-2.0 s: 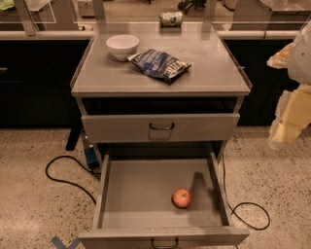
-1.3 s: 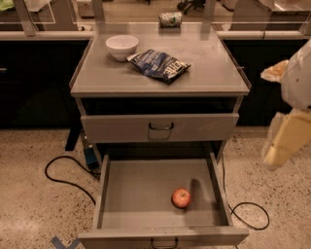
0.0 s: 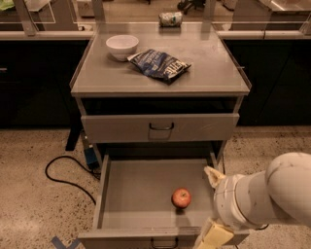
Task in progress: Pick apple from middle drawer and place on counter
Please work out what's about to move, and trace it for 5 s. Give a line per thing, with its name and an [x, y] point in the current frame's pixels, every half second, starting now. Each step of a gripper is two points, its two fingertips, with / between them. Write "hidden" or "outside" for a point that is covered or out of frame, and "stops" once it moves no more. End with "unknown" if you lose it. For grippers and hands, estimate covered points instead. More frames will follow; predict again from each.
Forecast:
robot gripper: [198, 247]/[205, 169] [196, 232]/[207, 156] [199, 184]/[217, 126] [191, 185]/[210, 131] [182, 185]/[202, 135] [177, 185]/[196, 139] [175, 185]/[195, 139] [173, 183]/[192, 140] [175, 188]/[195, 147] [177, 194]/[197, 156] [175, 196]/[193, 161]

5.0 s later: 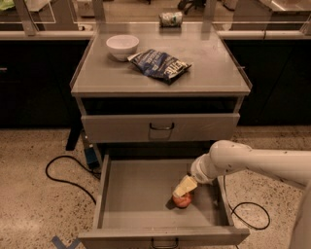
red apple: [182, 198] [182, 198] [182, 198] [182, 198] [181, 199] [179, 200] [176, 202] [177, 202] [179, 199] [181, 194] [182, 192]
robot gripper: [175, 196]/[193, 161] [172, 205]/[190, 171] [170, 210]/[189, 176] [167, 214]/[187, 179] [166, 216]/[184, 185] [167, 215]/[182, 189] [169, 212]/[178, 195] [170, 212]/[179, 195] [172, 211]/[181, 193] [173, 207]/[183, 188] [174, 205]/[184, 186]

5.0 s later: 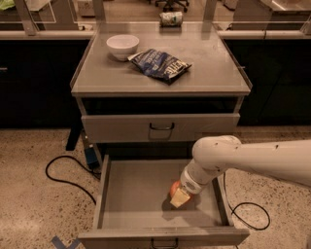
red apple: [182, 192] [181, 157] [181, 139] [182, 130] [183, 120] [194, 99] [195, 92] [203, 84] [213, 88] [213, 86] [210, 82]
robot gripper: [174, 205]/[184, 186] [174, 171]/[183, 153] [175, 153]/[184, 135] [175, 144]/[185, 126] [176, 135]/[186, 116] [188, 114]/[196, 95] [189, 107]/[197, 89] [198, 98]/[204, 80] [209, 101]/[214, 83] [209, 99]/[214, 80] [206, 95]/[211, 76]

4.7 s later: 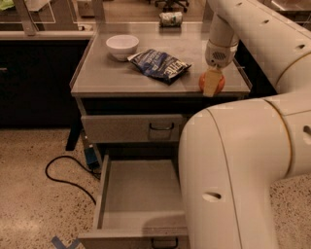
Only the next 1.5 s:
red apple: [212, 83] [209, 81] [205, 74] [202, 69]
robot gripper: [208, 96]/[213, 77] [205, 94]/[210, 76] [201, 89]/[206, 70] [198, 82]/[204, 64]

